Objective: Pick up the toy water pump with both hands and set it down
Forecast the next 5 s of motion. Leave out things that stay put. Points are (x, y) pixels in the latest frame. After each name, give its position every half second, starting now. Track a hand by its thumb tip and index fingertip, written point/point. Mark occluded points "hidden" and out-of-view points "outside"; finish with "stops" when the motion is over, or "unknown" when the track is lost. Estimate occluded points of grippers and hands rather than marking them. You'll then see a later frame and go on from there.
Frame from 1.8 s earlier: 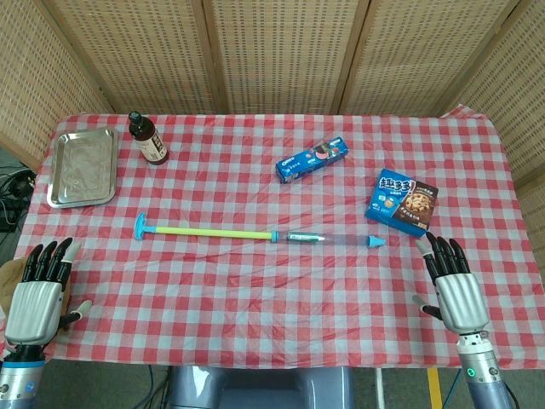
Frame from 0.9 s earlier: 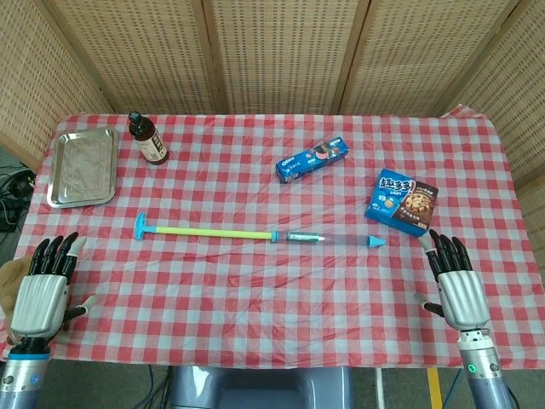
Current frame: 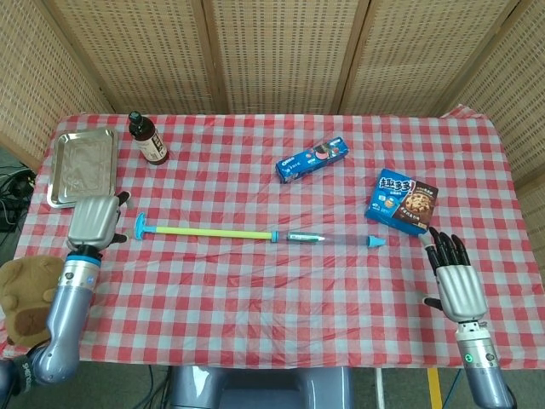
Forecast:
toy water pump: (260, 235) (260, 235) (260, 235) (260, 235) (260, 235) (260, 236) (261, 236) (263, 233) (269, 227) (267, 236) (256, 237)
left robot hand: (134, 233)/(134, 204) (158, 227)/(158, 205) (163, 233)/(166, 216) (168, 235)/(172, 222) (170, 235)/(173, 223) (171, 236)/(173, 224) (173, 233)/(175, 223) (172, 228)/(174, 218) (170, 220)/(173, 209) (166, 214)/(169, 203) (159, 212)/(163, 201)
right robot hand: (418, 294)/(421, 235) (424, 289)/(428, 231) (424, 289)/(428, 231) (426, 288)/(431, 230) (426, 287)/(432, 230) (426, 287)/(432, 230) (424, 288)/(430, 230) (418, 290)/(422, 231) (406, 271)/(410, 218) (393, 261)/(399, 219) (387, 263)/(388, 228)

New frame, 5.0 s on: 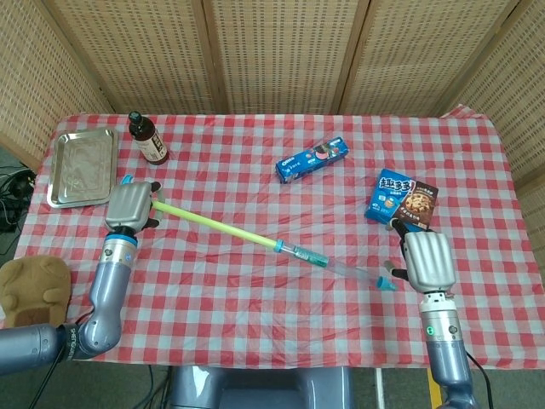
toy water pump: (256, 237) (264, 228) (271, 225) (274, 225) (274, 223) (272, 224) (272, 222) (269, 226) (271, 230) (274, 231) (275, 232)
left robot hand: (159, 212)/(163, 201) (163, 209)/(164, 197) (167, 207)/(169, 195) (169, 207)/(171, 195) (169, 207)/(170, 195) (166, 206)/(168, 194) (166, 210)/(169, 199) (177, 217)/(180, 206) (196, 224)/(198, 212) (209, 227)/(210, 215) (218, 228)/(221, 217)
right robot hand: (387, 263)/(388, 228) (389, 266)/(390, 233) (387, 265)/(388, 236) (385, 262)/(388, 242) (384, 259)/(387, 243) (382, 260)/(383, 245) (385, 252)/(386, 237) (370, 248)/(370, 233) (357, 251)/(356, 234) (349, 249)/(348, 234) (341, 252)/(340, 237)

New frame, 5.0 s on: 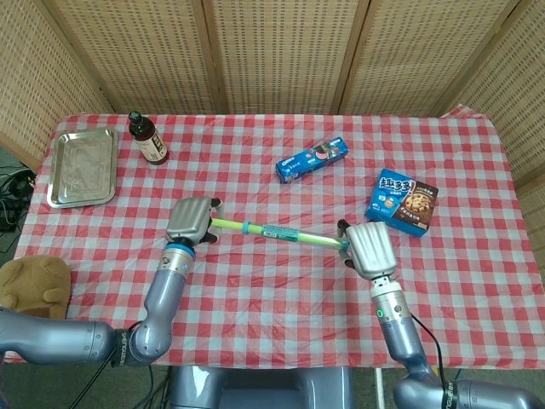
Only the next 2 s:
toy water pump: (275, 232) (275, 234) (276, 235) (282, 238) (284, 243)
left robot hand: (218, 228)/(221, 217) (225, 233)/(227, 221) (230, 233)/(232, 221) (230, 237)/(234, 200) (222, 236)/(225, 187)
right robot hand: (341, 252)/(340, 237) (337, 254)/(336, 239) (337, 253)/(336, 239) (349, 256)/(341, 213) (366, 261)/(358, 206)

